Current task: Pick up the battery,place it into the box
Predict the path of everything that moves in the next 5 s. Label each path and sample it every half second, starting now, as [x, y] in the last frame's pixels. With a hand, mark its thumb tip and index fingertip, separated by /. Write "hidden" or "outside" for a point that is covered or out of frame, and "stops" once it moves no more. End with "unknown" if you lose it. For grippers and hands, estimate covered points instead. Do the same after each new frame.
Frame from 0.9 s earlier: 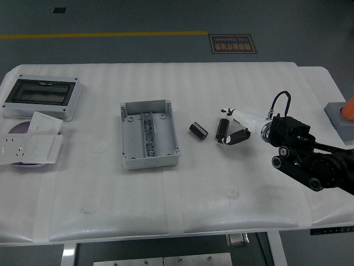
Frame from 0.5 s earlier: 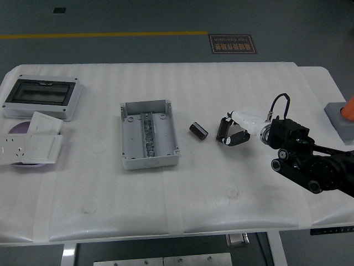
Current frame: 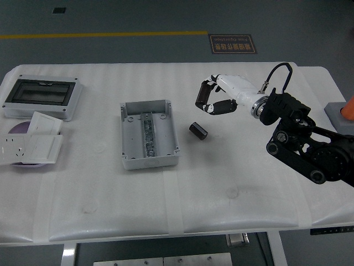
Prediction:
dark cylindrical battery: [204, 95] [148, 121] [151, 147] stops
dark cylindrical battery: [199, 131] [199, 131] hidden [199, 131] [199, 131] [199, 131] [199, 131] [199, 131] [199, 131] [189, 117] [167, 108]
white and black robot hand: [199, 106]/[204, 82] [148, 134]/[145, 107] [149, 147]/[148, 108] [193, 124]/[189, 85] [204, 134]/[186, 100] [207, 137]/[188, 110] [207, 142]/[187, 118] [205, 143]/[188, 121] [206, 138]/[193, 121] [196, 126]/[184, 107] [171, 119]/[161, 97]

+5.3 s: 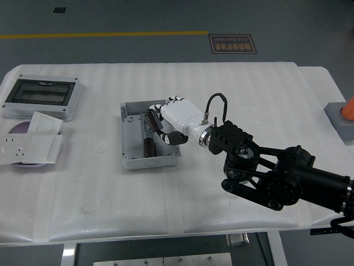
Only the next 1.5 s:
dark cylindrical battery: [154, 121] [162, 131] [168, 132] [168, 132]
white and black robot hand: [158, 132]/[148, 110] [164, 139]/[155, 103] [213, 86]/[225, 53] [273, 50]/[290, 33]

